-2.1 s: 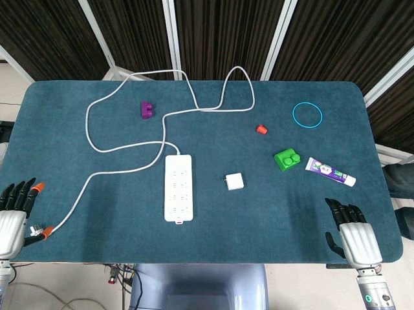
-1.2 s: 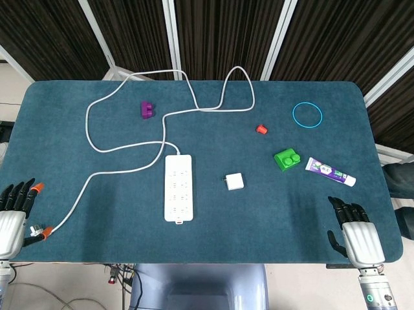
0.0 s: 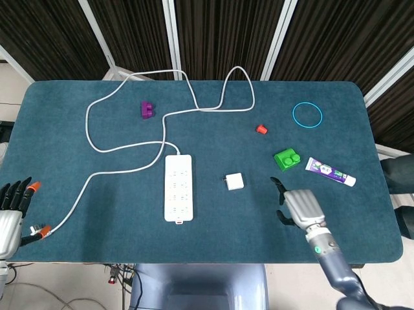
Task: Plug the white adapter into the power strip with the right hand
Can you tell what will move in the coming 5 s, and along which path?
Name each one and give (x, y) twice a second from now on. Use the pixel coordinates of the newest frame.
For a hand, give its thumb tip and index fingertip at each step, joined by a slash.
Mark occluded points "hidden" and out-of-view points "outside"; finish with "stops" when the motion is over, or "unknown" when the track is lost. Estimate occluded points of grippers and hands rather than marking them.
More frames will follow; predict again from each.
white adapter: (234, 181) (234, 181) (234, 181) (234, 181) (234, 181) (234, 182) (235, 183) (236, 188) stops
right robot hand: (278, 211)/(272, 178) (246, 208)/(239, 178) (241, 207)/(233, 178) (242, 207)/(236, 180) (244, 206)/(237, 180) (244, 210)/(237, 184) (247, 213)/(239, 187) (254, 220)/(247, 198) (261, 218)/(254, 196) (266, 209)/(261, 187) (263, 206)/(258, 184)

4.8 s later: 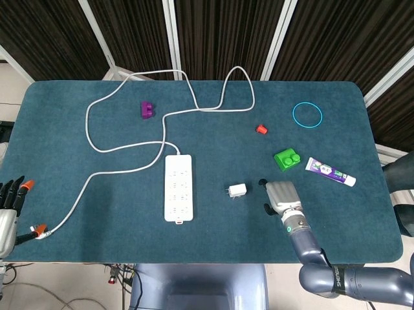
white adapter: (237, 191) (237, 191) (237, 191) (237, 191) (234, 191) (226, 191) stops
right robot hand: (265, 205)/(260, 183) (260, 207)/(254, 185) (257, 209)/(251, 185) (253, 210)/(247, 187) (250, 211)/(243, 187) (242, 212)/(235, 189) (241, 200)/(234, 173) (235, 199)/(230, 172) (230, 200)/(225, 174) (228, 199)/(224, 177) (226, 199)/(223, 180)

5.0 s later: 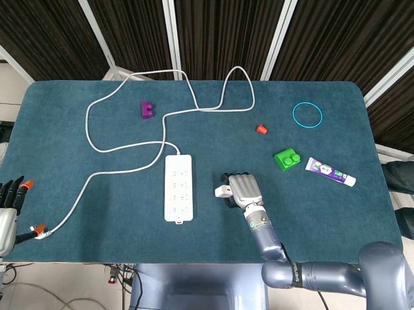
white adapter: (225, 191) (225, 191) (224, 192) (221, 190) (218, 184) (206, 178) (198, 175) hidden hidden hidden hidden
right robot hand: (226, 199)/(223, 180) (225, 198)/(223, 182) (223, 199)/(222, 184) (220, 196)/(219, 182) (219, 192)/(214, 175) (208, 186)/(202, 170) (197, 183)/(193, 167) (192, 179)/(188, 163) (186, 178)/(182, 162) stops

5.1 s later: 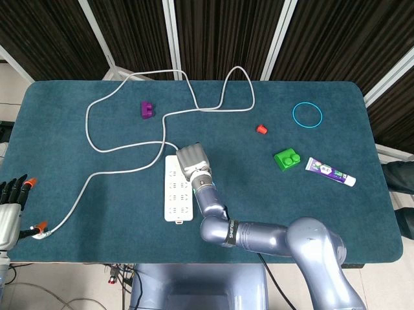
right robot hand: (188, 178)/(184, 163) (186, 180)/(182, 165) (186, 179)/(182, 164) (186, 180)/(182, 164) (182, 181)/(178, 165) (180, 181)/(176, 166) (180, 182)/(176, 166) (179, 183)/(176, 166) (181, 183)/(178, 166) (181, 184)/(179, 166) (182, 184)/(175, 162)

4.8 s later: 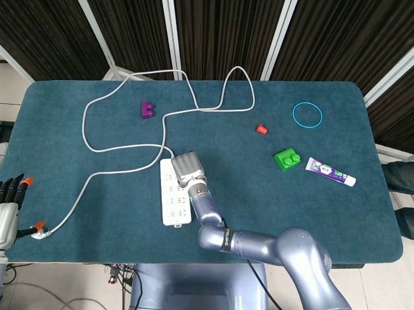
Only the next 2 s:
right robot hand: (182, 184)/(179, 166) (183, 185)/(171, 155) (192, 173)/(181, 134) (274, 172)/(274, 129) (331, 232)/(335, 192)

